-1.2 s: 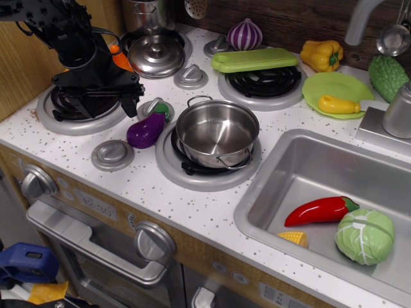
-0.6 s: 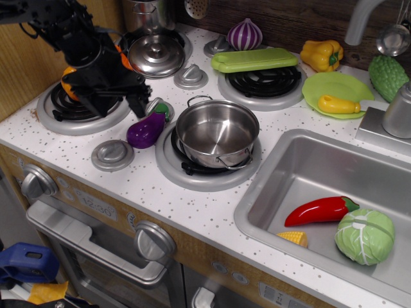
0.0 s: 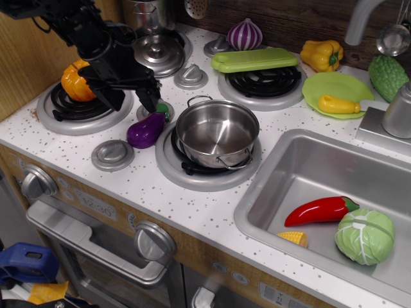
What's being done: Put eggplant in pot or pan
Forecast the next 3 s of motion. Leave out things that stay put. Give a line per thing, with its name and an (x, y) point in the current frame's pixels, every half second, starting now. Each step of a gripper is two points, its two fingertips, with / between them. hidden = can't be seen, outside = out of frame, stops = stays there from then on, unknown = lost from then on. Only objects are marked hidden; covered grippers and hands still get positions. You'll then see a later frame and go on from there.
purple toy eggplant: (148, 128) (148, 128) (150, 129) (151, 130) (147, 131) (148, 97) (193, 92)
black robot gripper: (117, 110)/(153, 112) (129, 116)/(162, 120) (136, 121)/(165, 124) (144, 126)/(167, 129) (140, 125)/(164, 128) (141, 93)/(166, 97) (184, 89)/(211, 92)

